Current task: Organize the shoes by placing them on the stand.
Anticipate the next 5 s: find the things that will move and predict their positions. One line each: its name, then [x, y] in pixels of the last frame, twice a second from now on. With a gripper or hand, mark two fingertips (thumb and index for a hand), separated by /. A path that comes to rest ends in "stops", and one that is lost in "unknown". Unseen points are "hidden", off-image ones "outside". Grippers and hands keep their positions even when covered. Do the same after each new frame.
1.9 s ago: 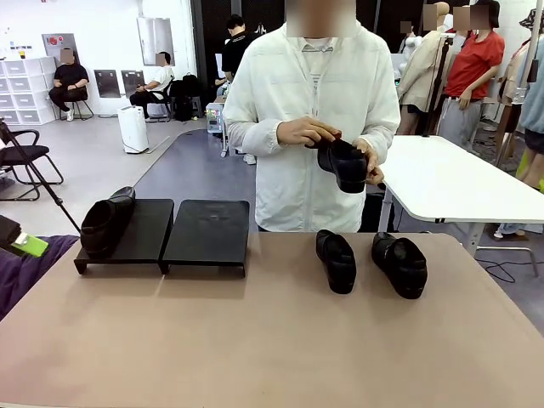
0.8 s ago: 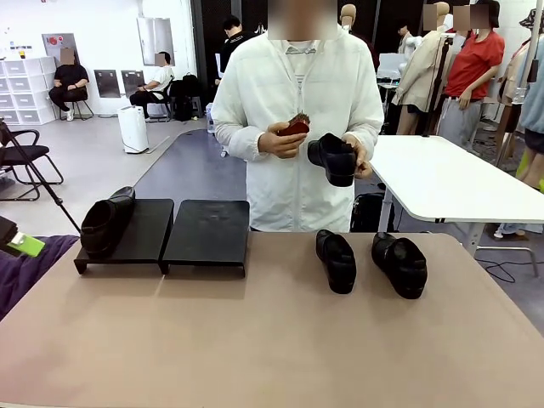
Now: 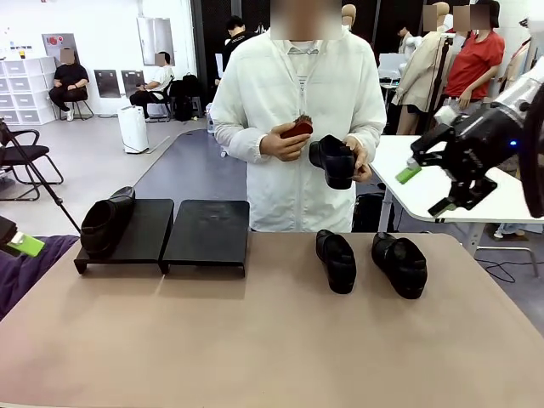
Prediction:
black leather shoe: [334, 161] [370, 179] [442, 218] [449, 256] [449, 263] stops
reddish-brown shoe brush: [297, 128] [303, 137] [308, 153] [304, 159] [289, 194] hidden hidden hidden hidden hidden hidden
hand on the left: [294, 124]/[309, 136] [301, 134]/[315, 144] [306, 149]/[318, 161] [303, 155]/[313, 168] [288, 191]/[293, 203] outside outside outside outside outside outside
hand on the right: [347, 143]/[355, 168] [386, 162]/[399, 187] [466, 204]/[483, 230] [472, 247]/[485, 268] [432, 222]/[441, 237] [376, 225]/[383, 235] outside outside outside outside outside
robot's right gripper: [430, 215]/[400, 182] outside outside outside outside outside/[530, 163] [380, 215]/[338, 202] [369, 226]/[328, 217] [358, 231]/[320, 224] [347, 231]/[315, 231] [336, 251]/[305, 252]

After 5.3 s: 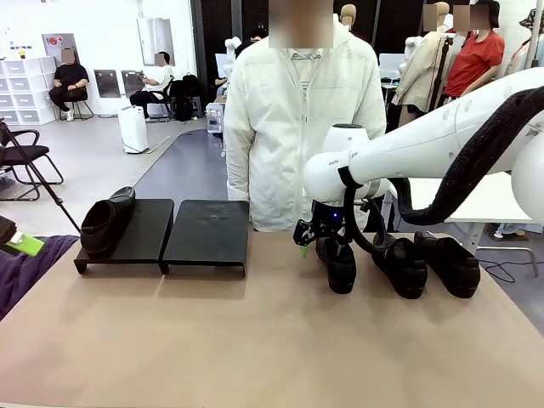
black leather shoe: [337, 260] [337, 260] [336, 260] [337, 257] [356, 249] [390, 275] [371, 284] [341, 296] [305, 310] [276, 322] [273, 326]
robot's right gripper: [334, 256]/[303, 256] [331, 261]/[308, 261] [325, 264]/[319, 263] [324, 261]/[322, 261] [348, 243]/[347, 243] [378, 270]/[377, 270] [372, 277]/[370, 277] [298, 296]/[296, 296] [262, 319]/[261, 319] [260, 325]/[258, 325] [264, 320]/[249, 321]

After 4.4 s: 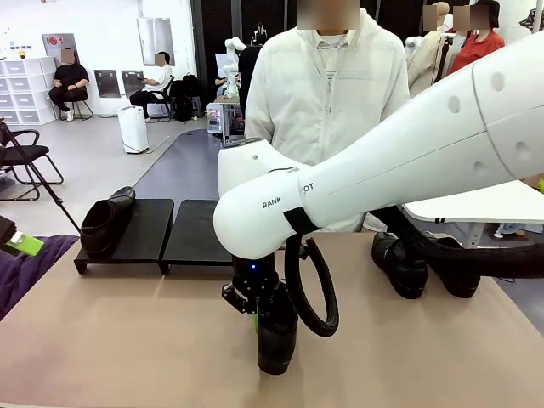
black leather shoe: [276, 321] [274, 325] [271, 329] stops
robot's left gripper: [37, 250]/[22, 250] [37, 250]/[22, 250] [37, 250]/[22, 250] [37, 250]/[22, 250] [37, 250]/[21, 250] [37, 250]/[21, 250] [37, 250]/[21, 250] [37, 250]/[21, 250] [141, 260]/[111, 260] [264, 279]/[224, 277] [266, 288]/[226, 286]
robot's right gripper: [260, 326]/[258, 327] [261, 322]/[251, 323] [275, 296]/[244, 296] [361, 258]/[317, 248] [475, 273]/[443, 243] [482, 278]/[456, 243] stops

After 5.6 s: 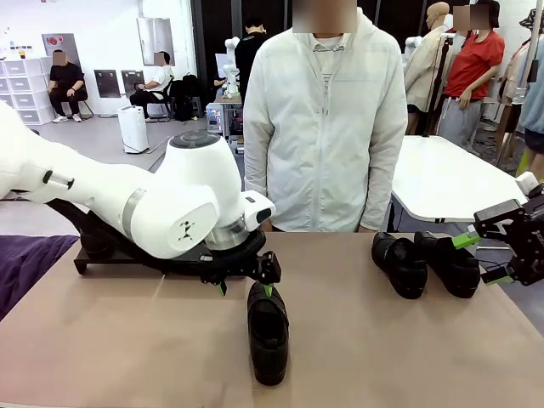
black leather shoe: [269, 331] [269, 331] [269, 331] [269, 331] [269, 325] [249, 301] [162, 243] [128, 235] [127, 231] [130, 222] [134, 212]
robot's left gripper: [268, 295]/[227, 293] [265, 321]/[223, 319] [268, 330]/[231, 328] [258, 333]/[242, 332] [257, 330]/[255, 330] [236, 300]/[234, 299] [145, 241]/[142, 240] [113, 236]/[111, 237] [117, 236]/[114, 236] [107, 205]/[105, 205] [119, 209]/[117, 209]

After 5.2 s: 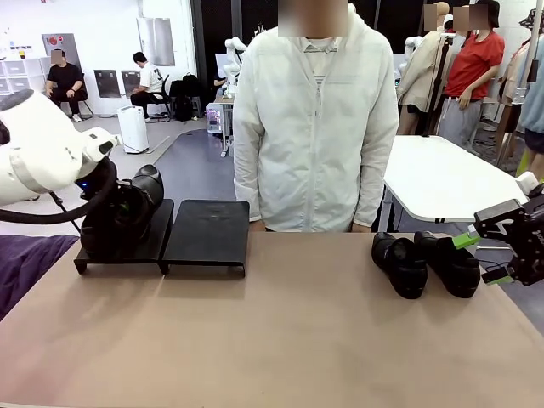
black leather shoe: [135, 208] [139, 213] [142, 217] stops
robot's left gripper: [126, 208]/[125, 209] [133, 219]/[131, 220] [133, 218]/[125, 219] [141, 208]/[117, 210] [126, 191]/[89, 192] [96, 242]/[65, 261] [71, 243]/[48, 269] [80, 250]/[54, 273] stops
robot's right gripper: [482, 280]/[455, 245] [482, 280]/[455, 245] [482, 280]/[455, 245] [481, 280]/[455, 245] [481, 280]/[455, 245] [481, 280]/[454, 245] [482, 280]/[455, 245] [482, 280]/[455, 245] [482, 280]/[455, 245] [437, 227]/[406, 208] [437, 221]/[405, 209]

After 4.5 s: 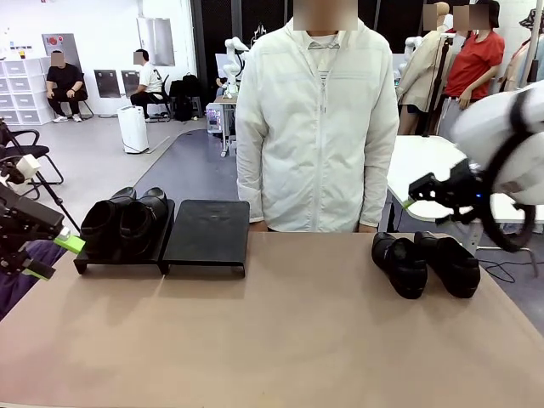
black leather shoe: [400, 264] [400, 264] [400, 264] [400, 264] [400, 264] [400, 264] [400, 264] [400, 264] [404, 252] [410, 258] [416, 269]
robot's right gripper: [437, 227]/[406, 208] [437, 221]/[405, 209] [443, 228]/[410, 219] [448, 227]/[414, 222] [438, 250]/[405, 249] [437, 260]/[403, 258] [430, 263]/[409, 262] [420, 266]/[416, 265] [421, 254]/[420, 253] [441, 273]/[440, 273] [439, 281]/[438, 281]

